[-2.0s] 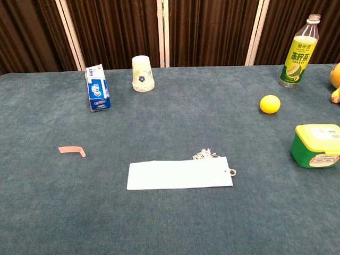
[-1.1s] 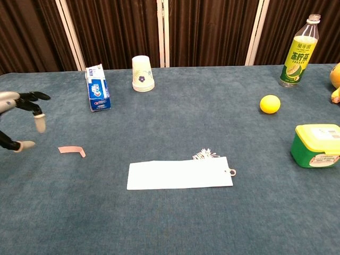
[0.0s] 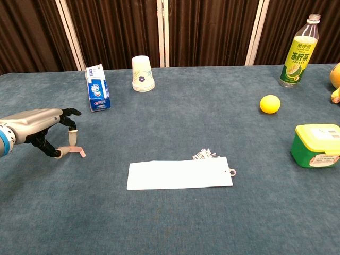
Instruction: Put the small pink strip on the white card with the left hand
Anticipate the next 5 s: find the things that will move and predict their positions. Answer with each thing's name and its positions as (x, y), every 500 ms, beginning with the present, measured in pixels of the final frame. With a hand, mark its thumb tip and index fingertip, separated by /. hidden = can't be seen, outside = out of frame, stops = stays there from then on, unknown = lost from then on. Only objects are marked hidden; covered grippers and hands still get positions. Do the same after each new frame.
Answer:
small pink strip: (74, 150) (75, 150) (89, 141) (119, 137) (150, 152) (158, 164) stops
left hand: (70, 149)/(73, 146) (72, 149)/(73, 148) (86, 140)/(86, 138) (116, 136)/(116, 133) (146, 149)/(146, 147) (158, 158)/(161, 155) (170, 159)/(192, 124) (142, 122)/(165, 70) (43, 79)/(58, 16) outside outside
right hand: outside outside outside outside outside outside outside outside outside (315, 136)/(262, 89) (216, 139)/(185, 135)

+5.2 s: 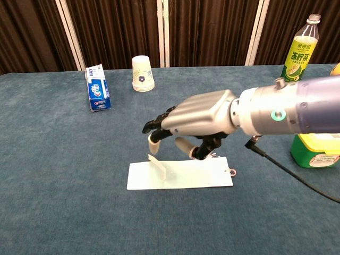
small pink strip: (158, 165) (159, 166) (160, 165) (164, 164) (164, 164) (165, 164) (165, 168) (166, 171) (166, 173) (167, 172) (170, 171)
right hand: (176, 140)/(154, 154) (169, 154)/(152, 164) (169, 154)/(154, 165) (184, 150)/(170, 161) (187, 152)/(173, 163) (185, 162)/(171, 172) (184, 165)/(171, 175) (189, 169)/(177, 179) (190, 174)/(179, 183) (191, 174)/(180, 184) (194, 170)/(182, 181)

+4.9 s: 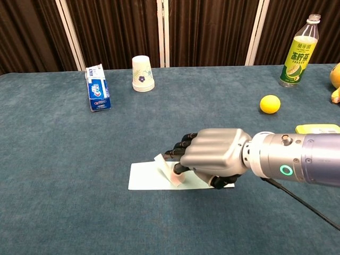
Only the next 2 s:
small pink strip: (168, 171) (176, 174) (169, 176) stops
right hand: (194, 171)/(182, 181) (194, 169)/(185, 180) (186, 173)/(175, 182) (185, 154)/(173, 164) (247, 84)/(221, 89)

